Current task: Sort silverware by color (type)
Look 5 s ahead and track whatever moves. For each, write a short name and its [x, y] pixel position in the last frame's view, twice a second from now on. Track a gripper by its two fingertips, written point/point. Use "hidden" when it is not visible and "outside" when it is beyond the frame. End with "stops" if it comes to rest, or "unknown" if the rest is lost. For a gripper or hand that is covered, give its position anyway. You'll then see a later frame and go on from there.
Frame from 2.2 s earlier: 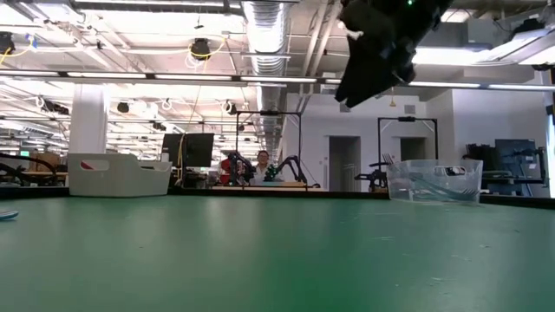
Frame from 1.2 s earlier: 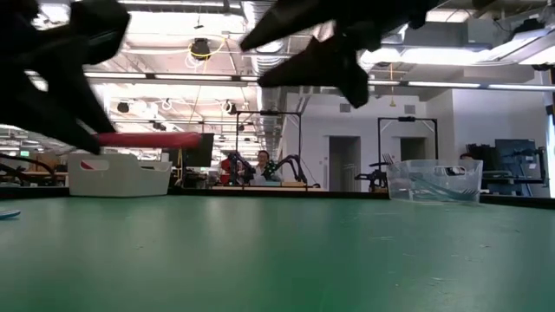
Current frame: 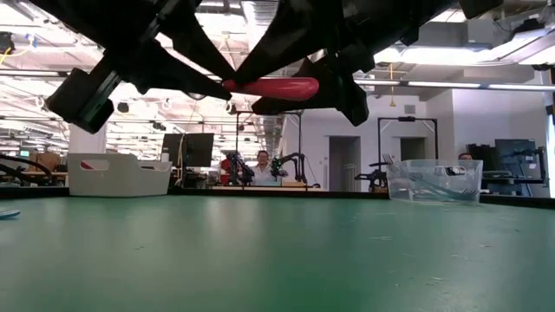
red-handled fork: [256, 88] [208, 100] [162, 114] [133, 136] [123, 157] [111, 174] stops
robot's left gripper: [236, 84]/[231, 92] [232, 108]/[231, 113] [159, 110]/[161, 113] [122, 149]/[123, 151] [115, 149]/[117, 152] [114, 144]/[118, 154] [77, 144]/[76, 141] outside outside outside outside
robot's right gripper: [235, 79]/[255, 109] [297, 0]/[310, 22] outside/[328, 18] [309, 10]/[323, 31] [309, 11]/[322, 31] [308, 12]/[321, 33] [307, 14]/[321, 34] [301, 21]/[315, 39] [303, 18]/[317, 37] [304, 17]/[318, 36] [309, 9]/[322, 30]

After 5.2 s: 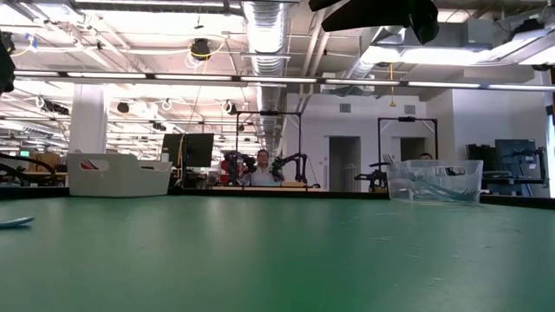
blue-handled fork: [14, 223] [45, 144] [106, 66] [138, 23] [199, 50] [345, 94] [411, 130] [421, 165] [425, 182] stops
robot's left gripper: outside [56, 151]/[56, 151] [176, 11]/[176, 10] outside outside [188, 124]/[189, 124] [196, 127]/[199, 128] [191, 112]/[194, 112] [167, 50]/[167, 45] outside [144, 29]/[143, 25]
robot's right gripper: [310, 7]/[323, 28] [307, 11]/[321, 32] [264, 5]/[280, 27] outside outside [347, 72]/[347, 72] [413, 130]/[414, 130] [409, 143]/[418, 142] [345, 53]/[351, 65] [367, 2]/[367, 6] [391, 32]/[390, 33]

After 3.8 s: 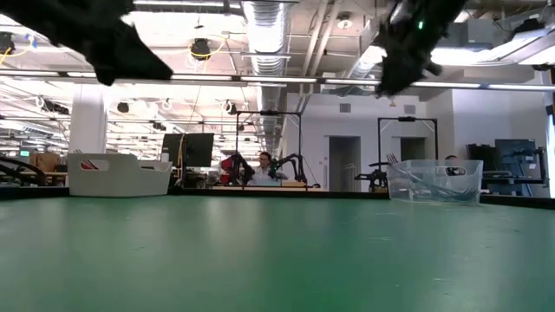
robot's left gripper: [172, 79]/[173, 76] [167, 23]/[166, 18] [148, 32]/[146, 27] [134, 28]/[132, 23] [130, 42]/[129, 37] [131, 44]/[129, 40] [131, 51]/[128, 47] [131, 59]/[129, 55] [133, 77]/[132, 73] stops
robot's right gripper: [379, 98]/[390, 101] [343, 21]/[344, 31] [394, 15]/[393, 16] [387, 48]/[387, 48] [431, 39]/[431, 40] [440, 60]/[439, 61] [441, 59]/[440, 60] [437, 79]/[436, 81] [437, 82]/[436, 85] stops

